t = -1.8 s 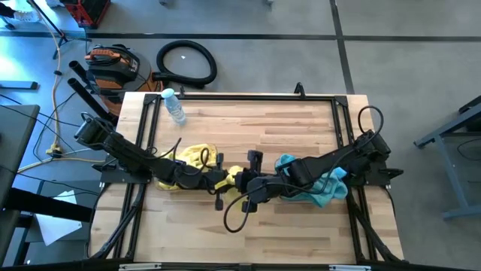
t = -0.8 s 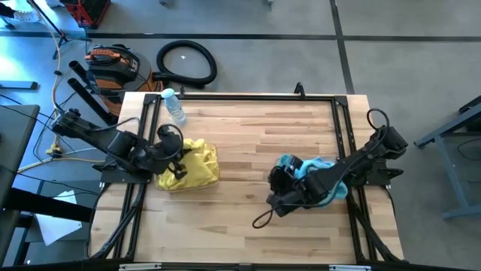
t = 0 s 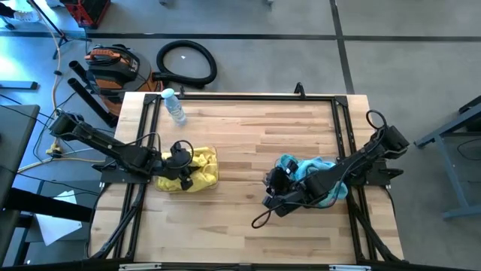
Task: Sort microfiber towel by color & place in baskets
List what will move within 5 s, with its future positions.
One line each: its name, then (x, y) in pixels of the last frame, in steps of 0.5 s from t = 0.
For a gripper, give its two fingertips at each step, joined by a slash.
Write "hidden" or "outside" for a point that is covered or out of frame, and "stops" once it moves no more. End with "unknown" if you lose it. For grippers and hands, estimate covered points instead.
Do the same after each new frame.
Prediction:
robot's left gripper: (199, 163)/(200, 167) (193, 160)/(195, 168) (179, 163)/(180, 171) (187, 156)/(189, 163) (188, 167)/(190, 174) (188, 166)/(190, 173) (189, 165)/(190, 172) (180, 166)/(182, 173) (187, 162)/(189, 169) (185, 160)/(187, 173) (177, 162)/(179, 176)
robot's right gripper: (263, 181)/(266, 175) (263, 182)/(266, 176) (263, 182)/(266, 176) (262, 182)/(266, 176) (262, 182)/(266, 176) (255, 181)/(258, 175) (223, 178)/(225, 171) (224, 177)/(225, 170) (227, 181)/(228, 174) (230, 187)/(231, 180) (232, 190)/(233, 184)

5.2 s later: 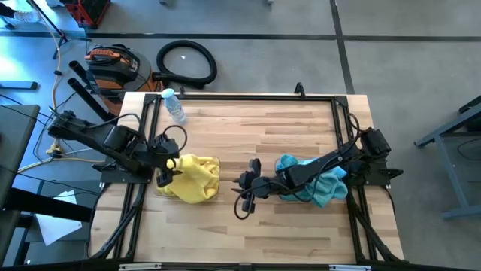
robot's left gripper: (179, 157)/(182, 172) (188, 158)/(193, 171) (183, 161)/(189, 172) (186, 166)/(190, 178) (193, 166)/(196, 179) (188, 171)/(193, 182) (189, 170)/(194, 182) (192, 155)/(197, 168) (195, 143)/(202, 155) (197, 146)/(199, 150) (197, 158)/(197, 158)

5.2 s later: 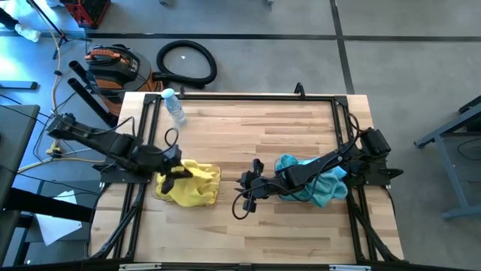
yellow microfiber towel: (189, 183) (189, 184) (188, 184) (190, 188) (190, 187) (189, 187) (188, 182) (185, 174) stops
clear plastic basket with yellow towels: (187, 184) (187, 184) (186, 184) (189, 189) (189, 189) (189, 188) (187, 183) (184, 175) stops
robot's left gripper: (193, 174)/(193, 174) (190, 179)/(190, 179) (191, 179)/(192, 182) (192, 181)/(193, 186) (191, 177)/(192, 183) (200, 194)/(200, 200) (204, 183)/(206, 188) (200, 173)/(203, 178) (200, 172)/(202, 177) (193, 164)/(193, 166) (194, 161)/(194, 161)

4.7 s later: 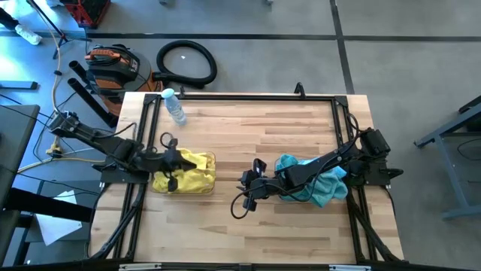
robot's left gripper: (196, 166)/(196, 166) (188, 159)/(188, 159) (188, 160)/(188, 160) (190, 157)/(190, 157) stops
robot's right gripper: (237, 187)/(239, 181) (237, 187)/(239, 181) (237, 187)/(239, 181) (238, 187)/(240, 181) (238, 182)/(238, 181) (246, 173)/(246, 173) (268, 165)/(268, 165) (289, 153)/(289, 153) (298, 151)/(298, 151) (302, 152)/(302, 152) (301, 153)/(301, 153)

